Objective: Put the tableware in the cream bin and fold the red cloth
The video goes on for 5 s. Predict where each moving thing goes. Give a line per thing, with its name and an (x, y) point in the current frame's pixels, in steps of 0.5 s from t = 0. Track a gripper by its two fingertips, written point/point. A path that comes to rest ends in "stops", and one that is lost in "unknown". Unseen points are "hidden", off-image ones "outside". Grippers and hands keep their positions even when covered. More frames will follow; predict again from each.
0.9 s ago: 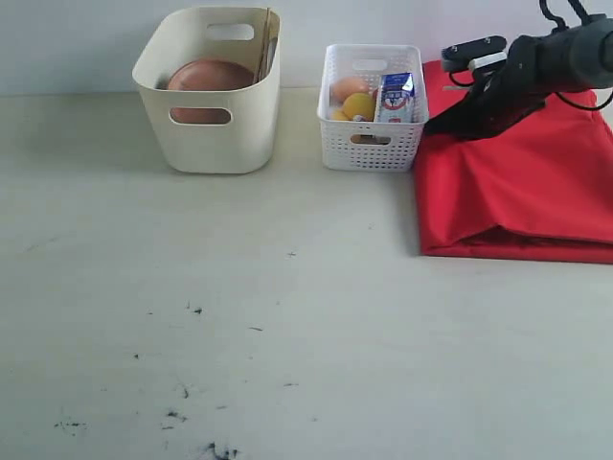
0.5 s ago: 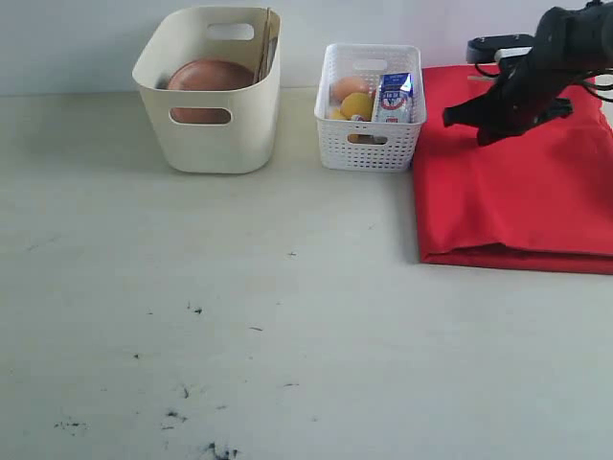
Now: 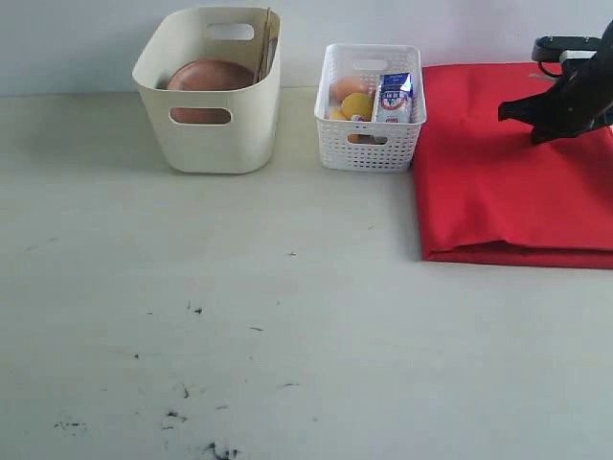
red cloth: (520, 166) (513, 155) (505, 153) (511, 158) (511, 162) stops
robot's right gripper: (535, 139)/(535, 139) (508, 136)/(508, 136) (484, 135)/(484, 135) (504, 134)/(504, 134) (534, 40)/(534, 40) outside outside outside outside outside outside

